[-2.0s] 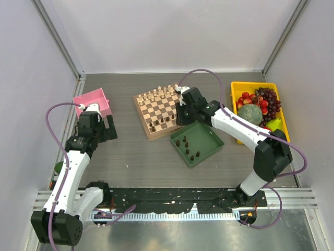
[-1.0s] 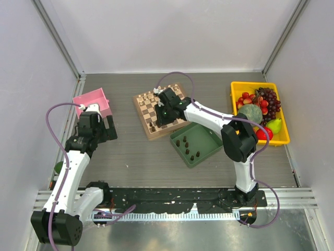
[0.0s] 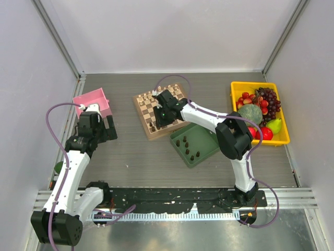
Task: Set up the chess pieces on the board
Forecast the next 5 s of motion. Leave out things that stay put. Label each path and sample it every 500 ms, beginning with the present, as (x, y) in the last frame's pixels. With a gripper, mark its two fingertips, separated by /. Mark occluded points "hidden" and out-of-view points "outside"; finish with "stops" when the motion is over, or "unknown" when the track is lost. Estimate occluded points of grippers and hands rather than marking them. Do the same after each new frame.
dark chess piece: (187, 145) (187, 145) (187, 145) (187, 145) (187, 145) (187, 145) (187, 145) (187, 145) (187, 144) (186, 134) (174, 117)
robot's right gripper: (157, 127)/(160, 126) (155, 125)/(162, 123) (178, 122)/(185, 120) (188, 138)/(195, 136) (187, 139)/(193, 138) (186, 143)/(192, 141) (186, 144)/(190, 143) (186, 144)/(189, 143) (186, 145)/(188, 144) (187, 135)/(189, 134) (173, 117)/(176, 117)

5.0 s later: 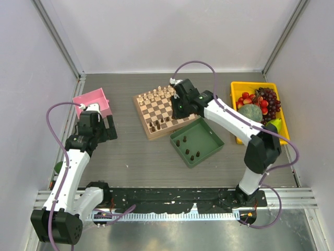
dark chess piece: (174, 117) (166, 121) (164, 124) stops
robot's right gripper: (174, 117)/(176, 117) (166, 122)/(168, 121) (164, 125)/(166, 125) (163, 125)/(166, 124) (160, 125)/(167, 123) (172, 122)/(180, 119) (178, 137)/(185, 135) (177, 137)/(182, 136) (176, 139)/(181, 138) (175, 141)/(180, 140) (175, 143)/(180, 141)

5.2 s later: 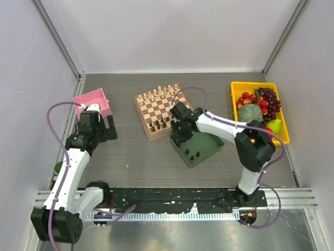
dark chess piece: (178, 143) (178, 142) (175, 133) (172, 124) (170, 122) stops
robot's right gripper: (176, 143)/(180, 142) (177, 141)/(180, 140) (173, 123)/(176, 122) (169, 120)/(172, 119) (169, 121)/(172, 121) (169, 122)/(172, 122) (168, 121)/(171, 121) (166, 121)/(172, 120) (179, 117)/(188, 115) (187, 130)/(198, 128) (186, 134)/(198, 133)

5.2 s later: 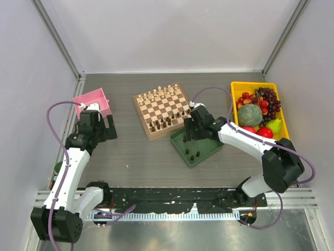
dark chess piece: (185, 139) (185, 139) (185, 139) (186, 139) (190, 139) (192, 139) (192, 139) (192, 139) (192, 139) (192, 139) (189, 135)
dark chess piece: (198, 154) (198, 154) (198, 154) (200, 153) (205, 152) stops
dark chess piece: (187, 152) (187, 152) (187, 152) (189, 152) (194, 151) stops
dark chess piece: (192, 158) (192, 158) (192, 158) (194, 157) (200, 157) stops
green tray: (197, 143) (197, 143) (197, 143) (198, 142) (203, 141) stops
robot's right gripper: (186, 137)/(198, 136) (187, 140)/(197, 138) (199, 138)/(209, 138) (206, 138)/(217, 137) (214, 138)/(224, 138) (215, 136)/(226, 137) (202, 134)/(212, 134) (190, 137)/(196, 136) (189, 135)/(193, 135) stops

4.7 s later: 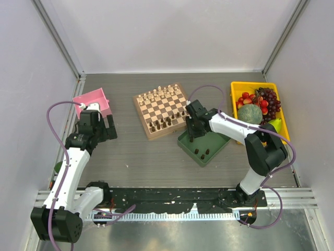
dark chess piece: (192, 139) (188, 132) (183, 125) (179, 119) (176, 120) stops
robot's left gripper: (95, 137)/(114, 132) (95, 137)/(114, 132) (95, 137)/(114, 132) (95, 137)/(114, 133) (95, 137)/(114, 133) (95, 137)/(114, 133) (95, 137)/(114, 133) (94, 137)/(113, 133) (90, 136)/(110, 132) (87, 136)/(107, 131) (85, 138)/(105, 133)
robot's right gripper: (189, 137)/(194, 137) (190, 135)/(192, 135) (187, 125)/(190, 124) (177, 118)/(179, 117) (175, 119)/(177, 118) (173, 118)/(175, 117) (172, 118)/(175, 118) (172, 118)/(178, 117) (176, 109)/(189, 107) (197, 110)/(215, 110) (211, 116)/(228, 119)

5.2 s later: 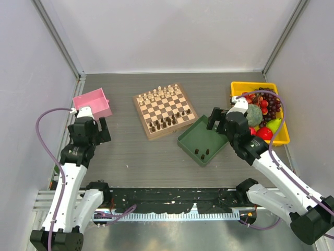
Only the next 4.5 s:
dark chess piece: (207, 152) (207, 152) (207, 152) (207, 152) (207, 152) (207, 152) (207, 152) (207, 152) (204, 138) (198, 121)
robot's right gripper: (209, 118)/(227, 121) (201, 129)/(219, 129) (193, 130)/(210, 129) (195, 132)/(211, 131) (202, 140)/(210, 140) (204, 145)/(211, 145) (205, 149)/(211, 149) (206, 150)/(210, 150) (206, 144)/(208, 144) (198, 120)/(200, 120)

